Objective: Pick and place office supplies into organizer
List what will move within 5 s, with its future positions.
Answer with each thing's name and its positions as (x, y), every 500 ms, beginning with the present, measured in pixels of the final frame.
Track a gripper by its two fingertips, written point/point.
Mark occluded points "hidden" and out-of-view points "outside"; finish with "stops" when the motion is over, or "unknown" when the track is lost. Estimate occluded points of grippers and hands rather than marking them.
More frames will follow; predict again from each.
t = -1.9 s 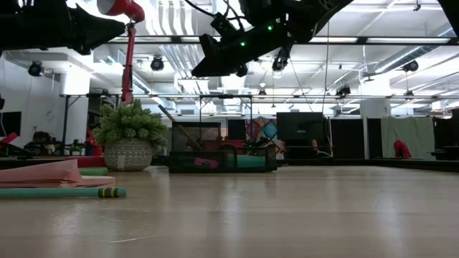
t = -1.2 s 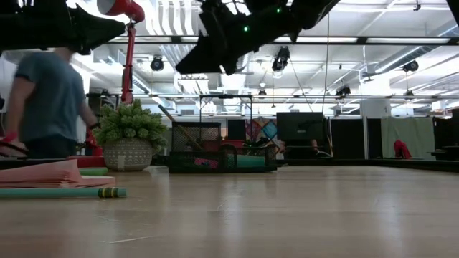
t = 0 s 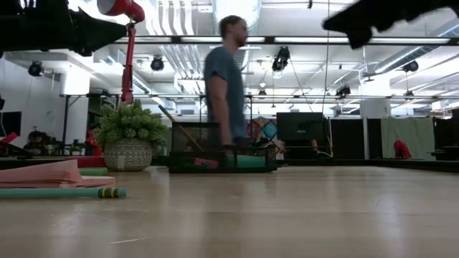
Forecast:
robot's left gripper: (126, 34)/(126, 32) (128, 37)/(128, 36) (135, 49)/(134, 47) (158, 61)/(154, 56) (135, 77)/(128, 68) (82, 123)/(65, 118) (70, 154)/(48, 154) (87, 162)/(70, 162) (86, 199)/(70, 207) (90, 201)/(80, 207) (84, 205)/(83, 206)
robot's right gripper: (320, 27)/(320, 27) (362, 26)/(362, 26) (368, 30)/(368, 30) (369, 23)/(369, 23) (369, 23)/(369, 23) (369, 23)/(369, 23) (369, 23)/(369, 23) (369, 23)/(369, 23) (370, 13)/(370, 13) stops

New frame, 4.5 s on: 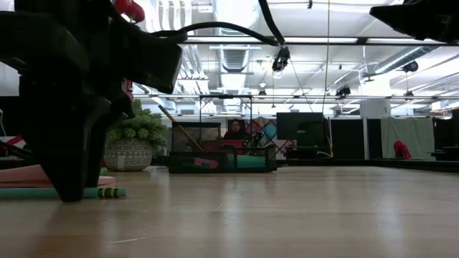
teal pencil: (62, 193) (63, 193) (63, 193) (66, 193) (62, 192) (67, 192) stops
robot's left gripper: (90, 201)/(80, 207) (84, 205)/(83, 206) (82, 205)/(82, 205) (90, 189)/(90, 189) (85, 186)/(84, 186) (93, 176)/(93, 176) (102, 159)/(101, 159) (106, 152)/(106, 152) (109, 151)/(109, 151) (129, 120)/(129, 120) (109, 134)/(109, 134)

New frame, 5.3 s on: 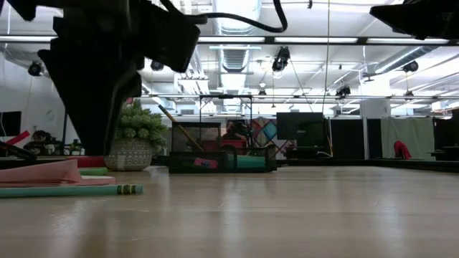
teal pencil: (70, 191) (70, 191) (70, 191) (71, 189) (72, 187) (73, 169) (93, 131) (136, 96) (200, 68) (264, 40) (253, 51)
robot's left gripper: (102, 153)/(97, 152) (110, 172)/(102, 177) (101, 200)/(86, 210) (85, 229)/(82, 232) (93, 216)/(93, 216) (107, 165)/(107, 165) (122, 127)/(122, 127) (215, 69)/(215, 69) (284, 18)/(284, 18) outside (260, 20)/(260, 20)

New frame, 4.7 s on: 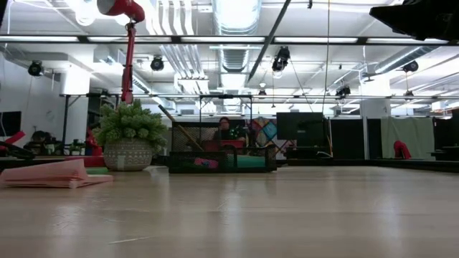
teal pencil: (273, 31) (239, 64) (214, 84) (207, 93) (199, 105) (195, 118) (202, 128) (206, 133) stops
robot's left gripper: outside (247, 34)/(247, 34) (221, 55)/(221, 55) (213, 68)/(213, 68) (203, 87)/(203, 87) (195, 99)/(196, 99) (193, 97)/(201, 98) (219, 79)/(225, 73) (202, 105)/(205, 91) (142, 133)/(144, 123) (93, 147)/(98, 145)

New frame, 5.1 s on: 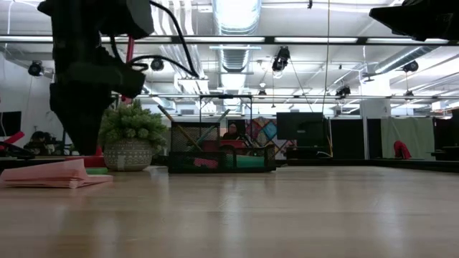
pink sticky note pad: (56, 175) (56, 175) (56, 175) (63, 175) (77, 174) stops
green-handled scissors: (57, 173) (57, 173) (57, 173) (59, 173) (61, 173) (62, 173) (62, 173) (62, 173) (64, 172) (71, 161) (83, 139)
robot's left gripper: (88, 151)/(92, 151) (80, 170)/(82, 173) (83, 169)/(83, 171) (86, 169)/(85, 171) (100, 168)/(103, 170) (98, 168)/(101, 169) (109, 165)/(115, 165) (106, 174)/(113, 176) (111, 174)/(111, 175) (118, 159)/(118, 158) (139, 125)/(139, 125)

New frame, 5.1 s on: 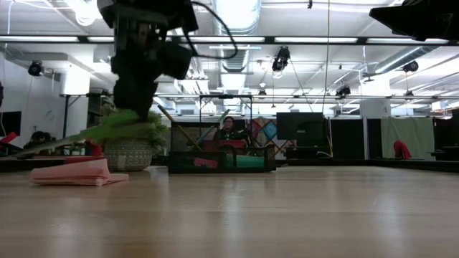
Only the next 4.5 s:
green-handled scissors: (86, 135) (187, 93) (200, 86) (214, 78) (218, 79) (208, 93) (209, 90) (216, 82) (218, 79) (215, 81)
robot's left gripper: (145, 115)/(145, 115) (216, 52)/(216, 52) (242, 26)/(242, 26) (234, 42)/(234, 42) (234, 51)/(234, 51) (224, 69)/(224, 68) (226, 58)/(227, 58) (232, 46)/(233, 46) (234, 40)/(234, 40) (230, 46)/(230, 46)

